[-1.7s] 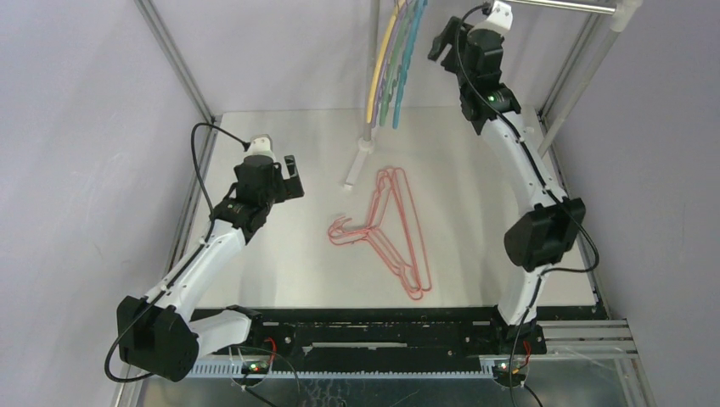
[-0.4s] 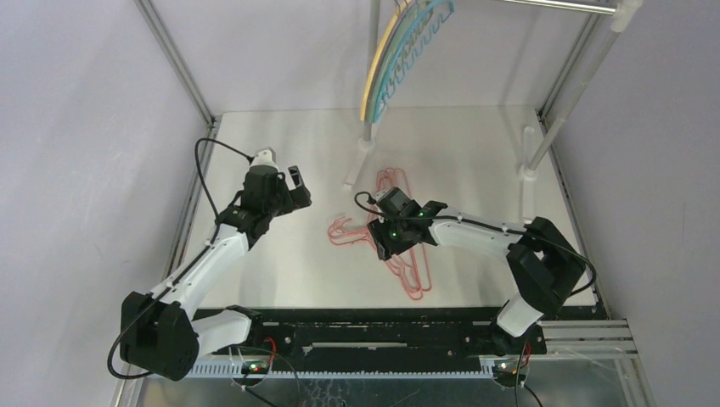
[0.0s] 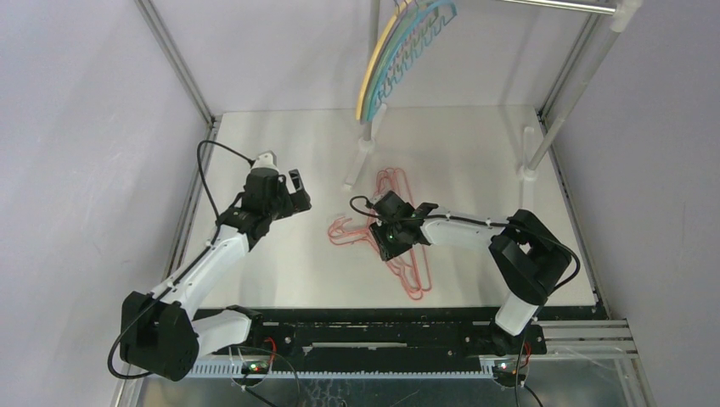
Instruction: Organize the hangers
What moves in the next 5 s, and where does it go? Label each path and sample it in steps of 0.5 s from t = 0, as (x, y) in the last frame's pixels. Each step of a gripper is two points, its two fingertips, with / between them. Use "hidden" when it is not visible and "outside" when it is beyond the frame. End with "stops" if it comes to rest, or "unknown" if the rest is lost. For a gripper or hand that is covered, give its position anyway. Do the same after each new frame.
robot's left gripper: (278, 205)/(307, 197) (275, 211)/(305, 202) (274, 210)/(303, 201) (272, 216)/(301, 207) (271, 220)/(301, 210) stops
robot's right gripper: (383, 258)/(391, 253) (388, 255)/(388, 255) (391, 240)/(391, 240) (392, 250)/(392, 250) (391, 258)/(391, 258) (386, 256)/(391, 253) (383, 256)/(392, 251) (382, 255)/(388, 252) (385, 255)/(386, 254) (385, 243)/(387, 242) (377, 249)/(383, 245)

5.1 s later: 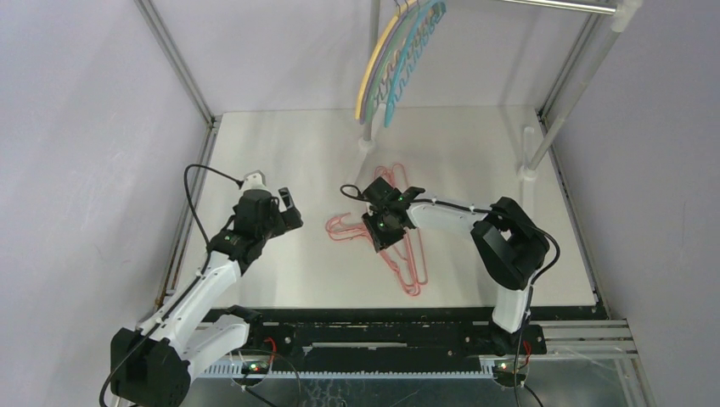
pink wire hanger: (388, 227) (388, 226) (393, 219) (418, 185) (444, 122) (462, 67) (458, 45) (429, 51) (446, 52) (442, 54) (437, 55)
robot's right gripper: (377, 250)/(384, 247) (380, 250)/(380, 250) (379, 234)/(379, 234) (423, 203)/(423, 203) (445, 151)/(445, 151) (446, 76)/(446, 76) (445, 47)/(445, 47) (413, 65)/(413, 65) (429, 83)/(439, 93) (441, 99)/(465, 107) (397, 234)/(425, 219)

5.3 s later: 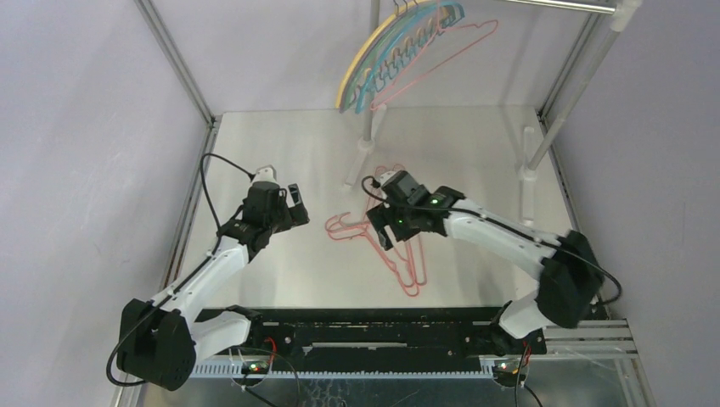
pink wire hanger: (389, 226) (390, 226) (393, 224) (401, 217) (418, 199) (459, 160) (468, 79) (467, 56) (467, 59) (466, 62) (461, 59)
robot's right gripper: (383, 243)/(407, 228) (384, 242)/(400, 233) (385, 231)/(389, 229) (384, 224)/(384, 224) (409, 195)/(409, 195) (453, 151)/(453, 151) (468, 48)/(468, 48) (471, 40)/(471, 40) (452, 53)/(452, 53) (465, 81)/(489, 96) (392, 191)/(420, 182)

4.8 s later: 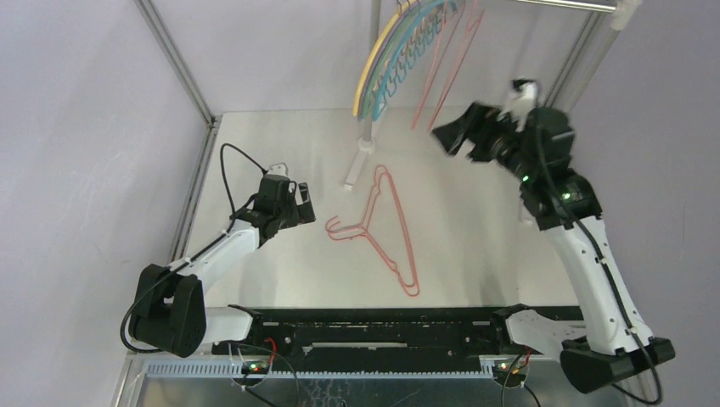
pink wire hanger: (460, 57) (461, 62) (459, 60) (461, 62) (468, 64) (465, 63) (461, 63) (459, 63) (459, 63) (448, 59) (435, 55)
pink wire hanger: (381, 232) (381, 232) (381, 231) (380, 230) (389, 205) (435, 195) (467, 176) (484, 127) (498, 67) (477, 53) (449, 49)
robot's right gripper: (434, 131)/(463, 134) (375, 235)/(388, 225) (369, 247)/(378, 240) (375, 242)/(375, 242) (381, 220)/(381, 220) (431, 208)/(431, 208) (463, 191)/(463, 191) (479, 135)/(479, 135) (497, 56)/(497, 56) (481, 57)/(481, 57) (439, 60)/(439, 60)

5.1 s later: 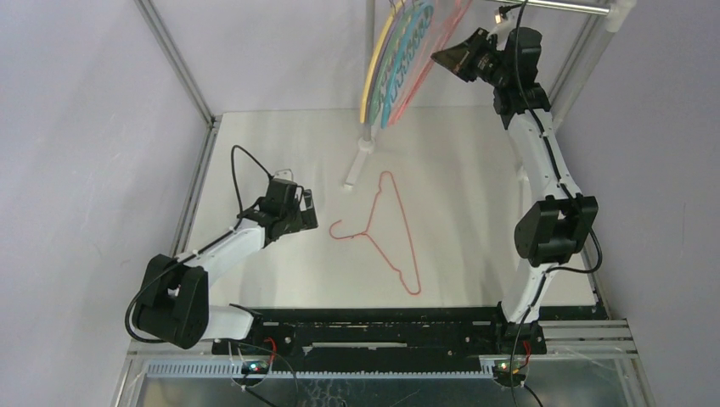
pink wire hanger: (425, 54) (437, 56) stops
pink wire hanger: (432, 54) (449, 59) (451, 60) (457, 60) stops
pink wire hanger: (441, 48) (461, 56) (453, 58) (460, 58) stops
robot's left gripper: (283, 225)/(313, 220) (285, 226)/(314, 221) (286, 224)/(316, 219) (287, 224)/(317, 219) (285, 229)/(315, 224) (285, 230)/(314, 225) (283, 232)/(312, 226) (280, 233)/(308, 224) (300, 221)/(323, 210) (310, 221)/(332, 209) (329, 203)/(344, 195)
robot's right gripper: (435, 57)/(435, 57) (444, 75)/(461, 89) (442, 112)/(468, 115) (372, 232)/(394, 216) (376, 246)/(390, 236) (375, 248)/(388, 240) (373, 245)/(373, 245) (380, 241)/(380, 241) (369, 235)/(369, 235) stops

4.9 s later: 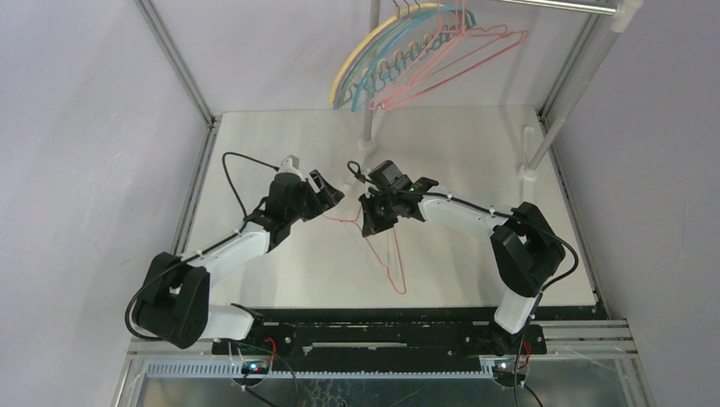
pink wire hanger: (374, 227) (370, 219) (367, 210) (370, 211) (393, 203) (433, 177) (481, 97) (481, 72) (484, 58) (495, 59) (508, 66)
robot's left gripper: (324, 204)/(343, 194) (344, 203)/(344, 203) (342, 181)/(342, 181) (345, 182)/(345, 182) (331, 180)/(353, 170) (325, 184)/(348, 176) (324, 188)/(348, 181) (323, 195)/(348, 188) (318, 198)/(345, 192) stops
robot's right gripper: (364, 235)/(364, 235) (368, 231)/(368, 231) (354, 236)/(370, 228) (361, 231)/(365, 229) (384, 222)/(384, 222) (418, 204)/(418, 204) (447, 99)/(447, 99) (458, 65)/(458, 65) (465, 60)/(465, 60) (458, 65)/(479, 81) (461, 104)/(487, 114)

